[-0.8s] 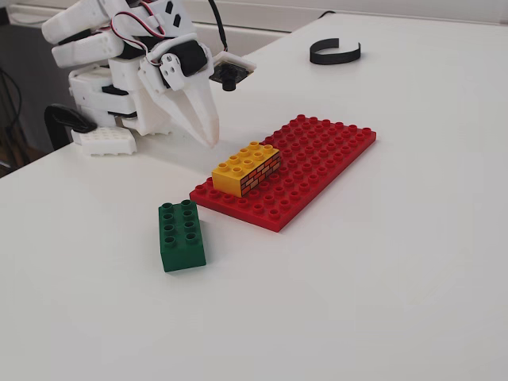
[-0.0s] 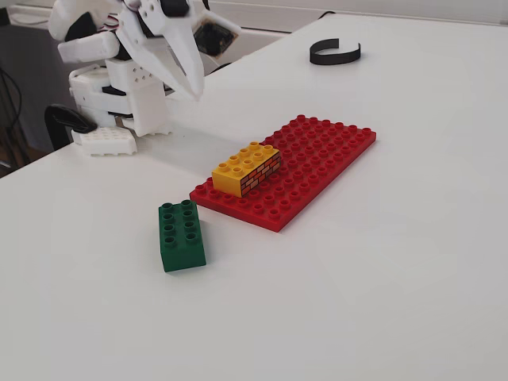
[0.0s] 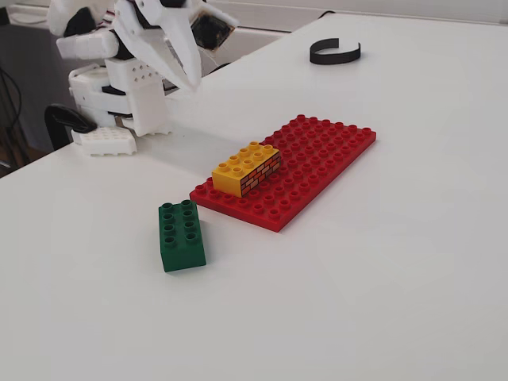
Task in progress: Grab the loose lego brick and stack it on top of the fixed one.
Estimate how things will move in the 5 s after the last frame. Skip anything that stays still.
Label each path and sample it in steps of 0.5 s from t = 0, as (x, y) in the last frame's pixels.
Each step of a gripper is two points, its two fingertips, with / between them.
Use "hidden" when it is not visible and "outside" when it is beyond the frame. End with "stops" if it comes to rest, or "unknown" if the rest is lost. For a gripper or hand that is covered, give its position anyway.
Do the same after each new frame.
green lego brick: (181, 236) (181, 236) (181, 236) (181, 236) (181, 236) (181, 236) (181, 236) (181, 236) (177, 236) (172, 231) (205, 188)
white robot gripper: (192, 91)/(197, 87) (148, 114)/(153, 112) (129, 145)/(143, 146) (164, 189)/(214, 184) (163, 200)/(237, 190) (150, 220)/(228, 209) (152, 236)/(228, 226) (154, 243)/(227, 234) (152, 242)/(207, 240) (152, 235)/(200, 235) (187, 188)/(229, 199)

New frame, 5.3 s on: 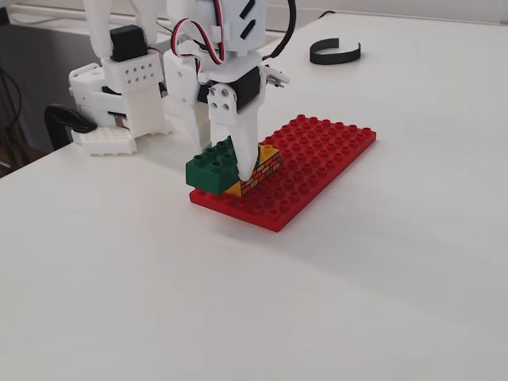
green lego brick: (223, 165) (239, 144) (246, 124) (235, 148) (239, 151) stops
white robot gripper: (206, 163)/(245, 179) (221, 140)/(260, 159) (228, 120)/(266, 138) (219, 142)/(255, 160) (224, 147)/(262, 164) (224, 147)/(269, 164) (229, 139)/(290, 154) (231, 86)/(274, 90) (223, 39)/(236, 35) (219, 84)/(228, 80) (216, 129)/(221, 125)

